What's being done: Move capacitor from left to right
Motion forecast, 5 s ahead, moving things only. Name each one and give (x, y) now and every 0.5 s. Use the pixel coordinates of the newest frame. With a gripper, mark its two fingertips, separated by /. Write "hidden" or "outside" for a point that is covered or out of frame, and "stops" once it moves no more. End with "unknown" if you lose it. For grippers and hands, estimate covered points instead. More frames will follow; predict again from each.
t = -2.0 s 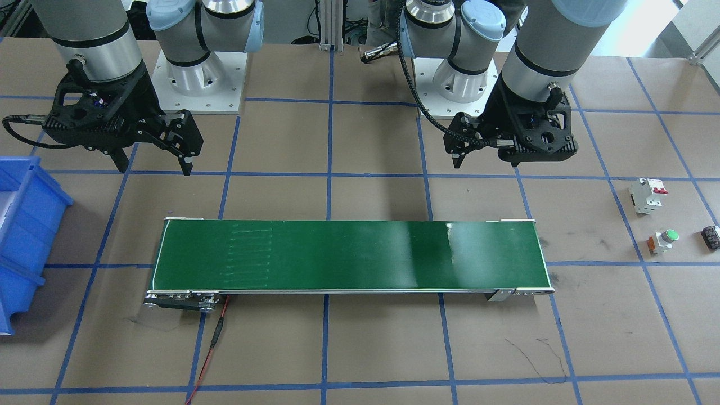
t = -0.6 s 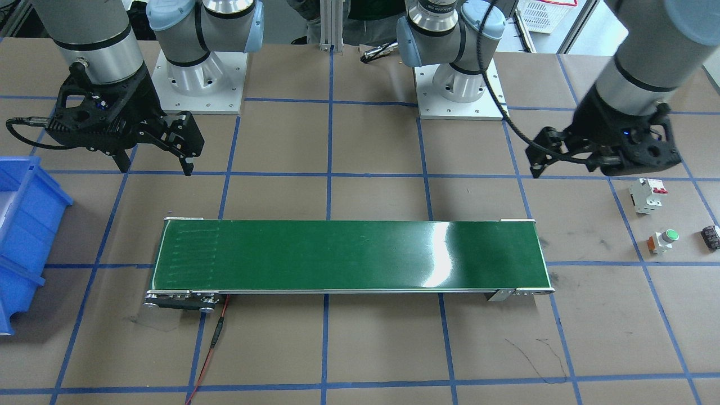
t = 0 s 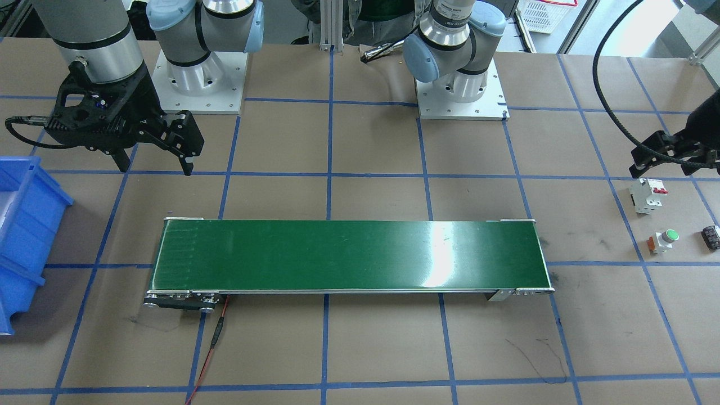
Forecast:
robot's left gripper: (682, 171)/(634, 174) (716, 177)/(671, 179) outside/(698, 197) outside/(714, 218) outside/(710, 231) outside/(698, 236) outside/(696, 235) outside/(702, 230) outside/(697, 231) outside/(694, 233) outside/(700, 234)

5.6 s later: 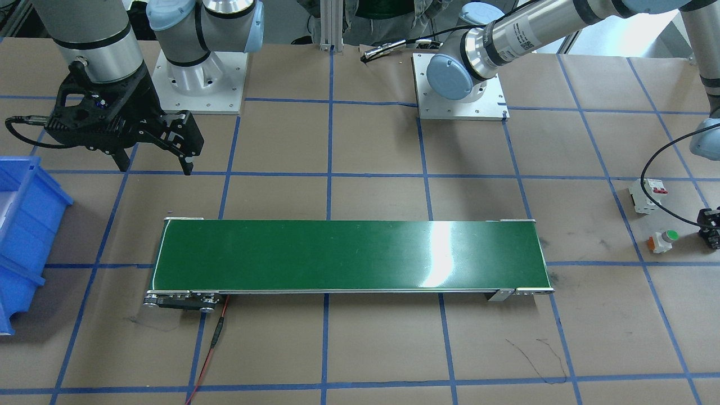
black cylindrical capacitor: (711, 237) hidden hidden hidden (640, 232) (583, 243) (546, 251) (531, 257) (515, 262) (507, 264) (496, 264)
robot's left gripper: outside/(701, 235) outside/(711, 233) outside outside/(707, 210) (656, 219)/(639, 222) (588, 234)/(571, 237) (531, 235)/(515, 236) (519, 236)/(503, 234) (516, 256)/(501, 254) (515, 258)/(500, 256) (517, 264)/(489, 261)

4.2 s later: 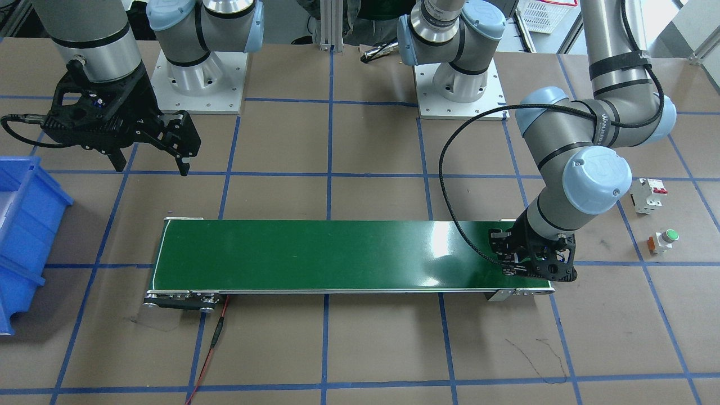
black cylindrical capacitor: (510, 264) (505, 264) (489, 264) (470, 264) (453, 266) (433, 266) (413, 266) (393, 266) (374, 266) (355, 266) (336, 266)
robot's left gripper: (516, 257)/(500, 256) (514, 259)/(499, 258) (525, 262)/(484, 258) (563, 237)/(513, 234) (600, 218)/(543, 218) (608, 212)/(550, 214) (579, 208)/(523, 205) (559, 203)/(505, 197) (561, 202)/(508, 197) (561, 201)/(508, 196) (567, 196)/(514, 192)
robot's right gripper: (184, 172)/(125, 168) (184, 172)/(125, 168) (184, 172)/(125, 168) (184, 172)/(125, 168) (184, 172)/(125, 168) (185, 173)/(126, 171) (189, 182)/(131, 181) (202, 207)/(147, 209) (224, 226)/(173, 230) (239, 235)/(192, 241) (241, 238)/(196, 243)

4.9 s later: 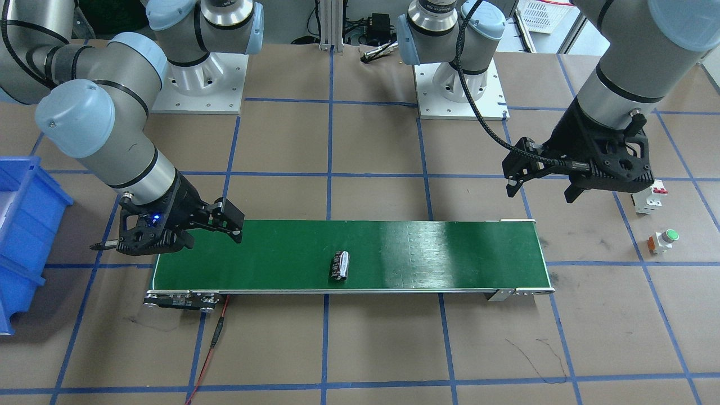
black cylindrical capacitor: (340, 266) (321, 266) (302, 266) (284, 266) (265, 266) (244, 266) (226, 266) (207, 266) (179, 268) (145, 270) (111, 273)
robot's right gripper: (239, 238)/(195, 243) (243, 238)/(201, 243) (222, 241)/(183, 244) (220, 244)/(182, 246) (221, 250)/(184, 251) (222, 252)/(186, 253) (222, 253)/(188, 254) (221, 255)/(190, 256) (215, 257)/(198, 257) (207, 259)/(193, 260) (145, 262)/(127, 263)

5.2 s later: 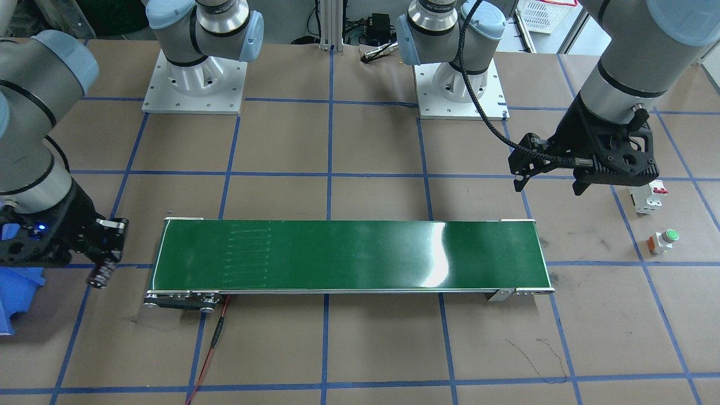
robot's right gripper: (115, 257)/(96, 257) outside outside outside outside outside outside outside (6, 166)/outside (114, 170)/(51, 165) (204, 167)/(145, 164)

